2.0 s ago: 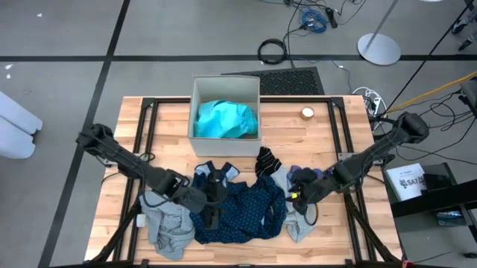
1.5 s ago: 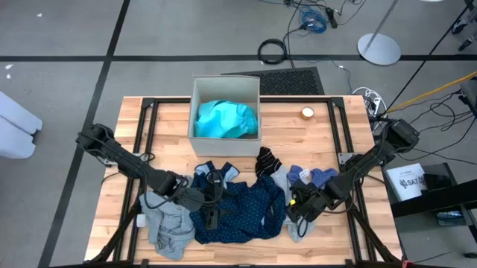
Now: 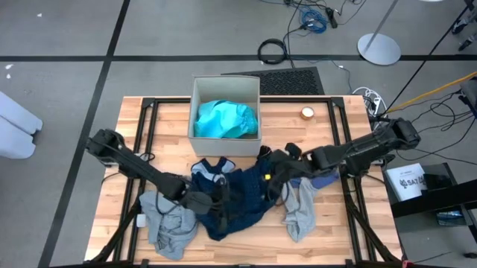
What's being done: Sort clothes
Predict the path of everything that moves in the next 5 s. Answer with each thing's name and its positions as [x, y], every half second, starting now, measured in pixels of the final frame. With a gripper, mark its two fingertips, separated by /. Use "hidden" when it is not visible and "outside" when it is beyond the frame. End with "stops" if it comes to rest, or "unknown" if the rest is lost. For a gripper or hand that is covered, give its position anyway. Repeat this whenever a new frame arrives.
robot's left gripper: [243, 200]/[244, 214] [246, 205]/[246, 220] [250, 198]/[252, 212] [250, 202]/[250, 202] [249, 183]/[249, 184] [232, 160]/[232, 160] [231, 161]/[231, 162] [231, 156]/[231, 157] [231, 156]/[231, 157] [214, 166]/[216, 178] [248, 208]/[251, 221]
robot's right gripper: [269, 166]/[269, 166] [268, 161]/[270, 158] [268, 171]/[272, 164] [278, 175]/[282, 168] [282, 175]/[286, 167] [286, 206]/[286, 196] [272, 217]/[269, 208] [261, 217]/[258, 209] [263, 204]/[260, 197] stops

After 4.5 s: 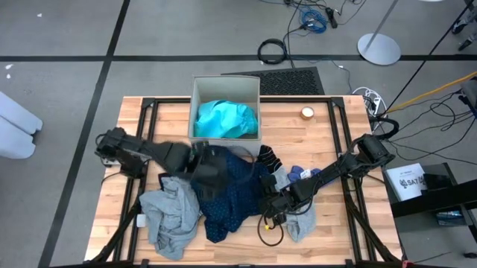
navy polka-dot shirt: [230, 191] [230, 189] [230, 188] [230, 188] [230, 188] [226, 190] [222, 190] [220, 187] [220, 187] [227, 183] [250, 175]
robot's left gripper: [214, 166]/[216, 178] [248, 208]/[251, 221] [246, 212]/[249, 223] [247, 210]/[249, 217] [243, 212]/[243, 212] [231, 194]/[231, 194] [215, 170]/[215, 170] [216, 164]/[216, 164] [218, 161]/[218, 161] [218, 166]/[218, 166] [207, 143]/[207, 143]
robot's right gripper: [264, 205]/[261, 197] [263, 205]/[261, 197] [263, 204]/[260, 196] [261, 207]/[259, 199] [270, 211]/[267, 203] [277, 199]/[275, 190] [259, 205]/[257, 196] [248, 203]/[248, 194] [239, 192]/[240, 185] [251, 175]/[251, 174] [310, 127]/[310, 127]

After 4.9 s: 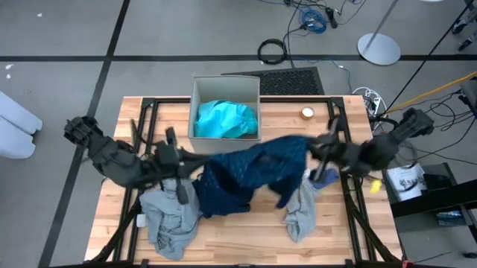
navy polka-dot shirt: [250, 173] [251, 184] [253, 196] [246, 194] [245, 195] [244, 195] [244, 195] [247, 195] [239, 195] [232, 194] [230, 195]
robot's left gripper: [213, 155]/[213, 155] [181, 110]/[181, 110] [210, 182]/[210, 182] [217, 168]/[217, 168] [216, 193]/[216, 193] [220, 198]/[220, 198] [221, 191]/[222, 192] [227, 193]/[227, 194] [239, 206]/[239, 207] [219, 201]/[221, 208] [207, 184]/[210, 190]
robot's right gripper: [299, 137]/[299, 137] [312, 118]/[312, 118] [299, 169]/[299, 169] [283, 170]/[283, 170] [273, 195]/[273, 195] [275, 216]/[274, 210] [274, 217]/[272, 206] [281, 198]/[281, 198] [249, 195]/[249, 195] [227, 192]/[227, 192] [225, 193]/[225, 192]

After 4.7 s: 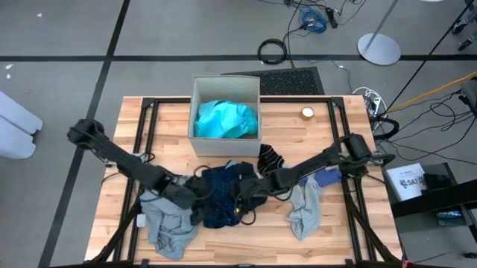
navy polka-dot shirt: [231, 194] [230, 195] [230, 195] [230, 196] [230, 197] [230, 197] [231, 196] [237, 191] [239, 174] [232, 138] [224, 103]
robot's left gripper: [211, 202]/[213, 209] [210, 181]/[213, 188] [208, 172]/[216, 182] [214, 179]/[223, 189] [214, 185]/[222, 195] [214, 188]/[215, 190] [218, 189]/[218, 190] [229, 181]/[229, 182] [240, 172]/[240, 173] [236, 116]/[236, 116] [218, 68]/[218, 68]
robot's right gripper: [225, 190]/[225, 190] [225, 193]/[225, 193] [226, 194]/[226, 193] [226, 196]/[226, 195] [227, 196]/[227, 195] [232, 196]/[231, 183] [258, 200]/[257, 184] [271, 202]/[270, 185] [274, 200]/[274, 183] [294, 201]/[292, 184] [304, 201]/[302, 184]

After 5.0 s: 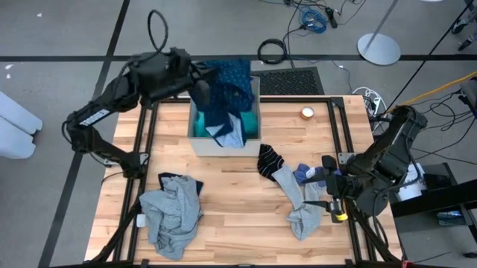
navy polka-dot shirt: [224, 103] [225, 107] [226, 112] [227, 116] stops
robot's left gripper: [218, 68]/[218, 68] [229, 90]/[230, 91] [230, 100]/[231, 100] [225, 107]/[229, 112] [217, 92]/[223, 98] [203, 114]/[207, 121] [194, 167]/[196, 176] [180, 190]/[183, 199] [181, 191]/[181, 200] [187, 193]/[184, 202] [184, 205]/[184, 205]
robot's right gripper: [304, 201]/[302, 184] [305, 193]/[305, 175] [307, 189]/[306, 171] [307, 189]/[306, 171] [307, 189]/[306, 171] [307, 189]/[306, 171] [301, 196]/[300, 178] [293, 205]/[293, 188] [291, 211]/[291, 194] stops

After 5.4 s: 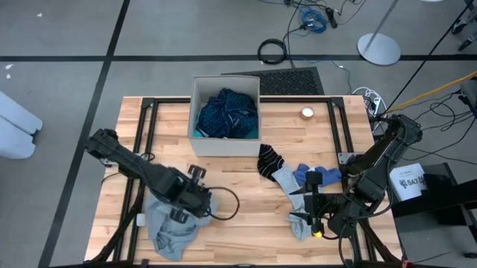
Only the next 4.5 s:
gray shirt: [176, 218] [231, 174] [243, 171] [226, 191] [225, 193] stops
robot's left gripper: [197, 195]/[197, 195] [222, 146]/[222, 146] [229, 149]/[229, 149] [222, 158]/[222, 158] [217, 162]/[217, 162] [193, 165]/[193, 165] [192, 160]/[193, 170] [202, 181]/[198, 194] [217, 183]/[215, 195] [217, 184]/[215, 196]
robot's right gripper: [291, 212]/[290, 195] [291, 212]/[290, 195] [291, 212]/[290, 195] [291, 211]/[290, 195] [291, 211]/[290, 195] [291, 211]/[290, 194] [292, 213]/[291, 196] [290, 214]/[288, 198] [263, 217]/[260, 202] [240, 215]/[236, 201]

